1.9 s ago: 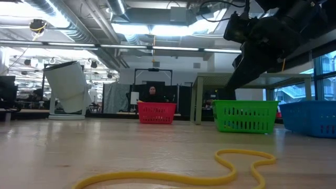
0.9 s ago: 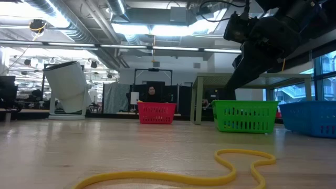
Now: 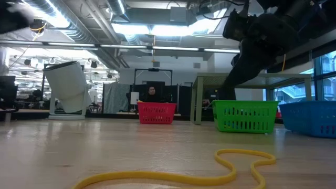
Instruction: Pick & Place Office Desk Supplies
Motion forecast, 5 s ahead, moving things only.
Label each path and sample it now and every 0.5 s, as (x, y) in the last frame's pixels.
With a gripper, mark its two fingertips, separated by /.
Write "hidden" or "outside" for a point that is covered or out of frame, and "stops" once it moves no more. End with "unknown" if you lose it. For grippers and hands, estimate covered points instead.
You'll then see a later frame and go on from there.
black binder clip: hidden hidden (206, 9) (205, 8) (204, 8) (204, 7) hidden (226, 35) (236, 71) (241, 102) (239, 103)
robot's right gripper: (225, 85)/(222, 90) (214, 20)/(204, 40) outside outside outside/(208, 4) outside/(205, 6) outside (214, 24)/(213, 25) (238, 81)/(238, 81) (239, 111)/(239, 112) (235, 110)/(238, 110)

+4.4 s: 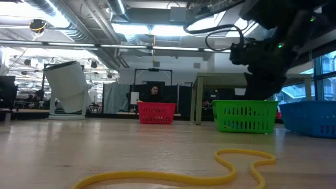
yellow rubber band: (200, 174) (200, 174) (200, 174) (200, 174) (200, 174) (200, 174) (195, 172) (192, 157) (198, 113) (208, 66) (214, 42)
robot's left gripper: outside outside outside (192, 98)/(200, 96) (228, 116)/(235, 117) (226, 152)/(232, 165) (205, 176)/(205, 177) (232, 105)/(232, 105) (224, 49)/(224, 49) (216, 2)/(216, 2) outside
robot's right gripper: (242, 112)/(242, 112) (237, 111)/(239, 111) (234, 109)/(239, 111) (224, 70)/(223, 78) (236, 60)/(231, 72) (256, 46)/(249, 63) (269, 32)/(260, 55) (276, 23)/(263, 49) (256, 24)/(249, 50) (239, 17)/(237, 45) outside/(231, 26)

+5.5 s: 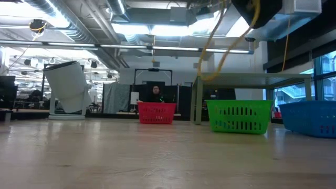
yellow rubber band: (227, 33) (229, 31) (231, 30) (234, 25) (236, 60) (232, 76) (232, 87) (236, 93) (234, 94) (239, 97) (239, 110)
robot's right gripper: outside outside outside outside outside (221, 46)/(221, 46) (225, 71)/(225, 71) (225, 74)/(225, 74) (224, 74)/(229, 78) (232, 77)/(237, 85) (243, 78)/(243, 87)

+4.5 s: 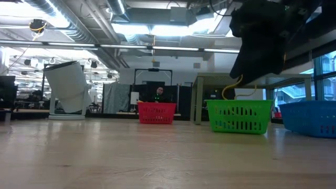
yellow rubber band: (239, 97) (239, 110) stops
teal rubber band: hidden hidden hidden hidden hidden (331, 170) (320, 132) (310, 7) hidden (245, 74) (242, 90)
robot's right gripper: (232, 77)/(237, 85) (243, 78)/(243, 87) (261, 67)/(256, 81) outside outside/(289, 149) (335, 182)/(290, 166) (311, 159)/(309, 159) outside outside (227, 46)/(227, 46) (235, 93)/(235, 93)

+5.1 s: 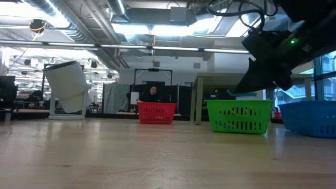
blue plastic basket: (314, 119) (314, 119) (314, 119) (314, 119) (314, 119) (313, 119) (312, 113) (309, 83) (306, 54) (275, 36) (272, 54)
teal rubber band: (242, 93) (242, 104) stops
robot's left gripper: outside outside (193, 2)/outside (196, 28)/(205, 24) (193, 36)/(203, 30) (192, 35)/(202, 29) (192, 35)/(202, 30) (190, 37)/(200, 32) (188, 39)/(196, 36) (188, 39)/(196, 36) (185, 42)/(193, 40)
robot's right gripper: (235, 93)/(235, 93) (232, 90)/(238, 93) (277, 84)/(270, 92) (327, 85)/(315, 92) (334, 86)/(319, 91) outside/(332, 111) outside outside outside (282, 26)/(282, 26) (277, 55)/(277, 55)

